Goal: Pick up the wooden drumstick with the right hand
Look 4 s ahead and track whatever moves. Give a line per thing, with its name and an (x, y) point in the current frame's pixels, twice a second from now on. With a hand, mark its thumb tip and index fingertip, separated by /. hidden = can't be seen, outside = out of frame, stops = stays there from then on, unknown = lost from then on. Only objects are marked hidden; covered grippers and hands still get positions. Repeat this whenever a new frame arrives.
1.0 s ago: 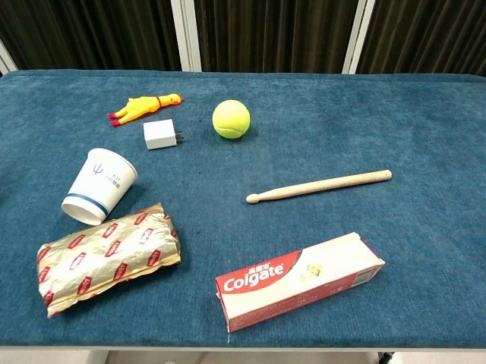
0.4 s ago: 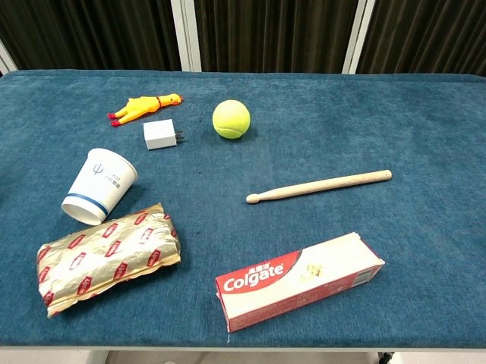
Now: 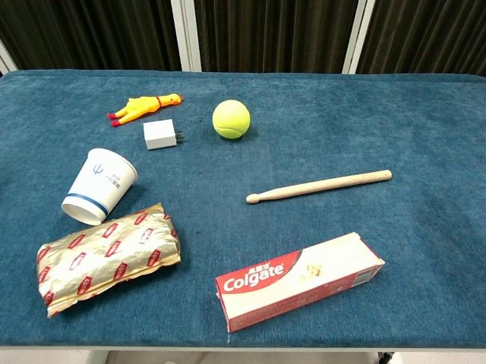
wooden drumstick: (320, 186) (320, 186) (320, 186) (320, 186) (320, 186) (319, 185) (313, 178) (295, 136) (272, 82)
right robot hand: outside (367, 174)/(345, 148) (336, 170)/(319, 149) (330, 184)/(313, 164) (322, 193)/(312, 178) (316, 191)/(309, 179) (309, 184)/(305, 174) (293, 143)/(289, 130) (273, 89)/(269, 74)

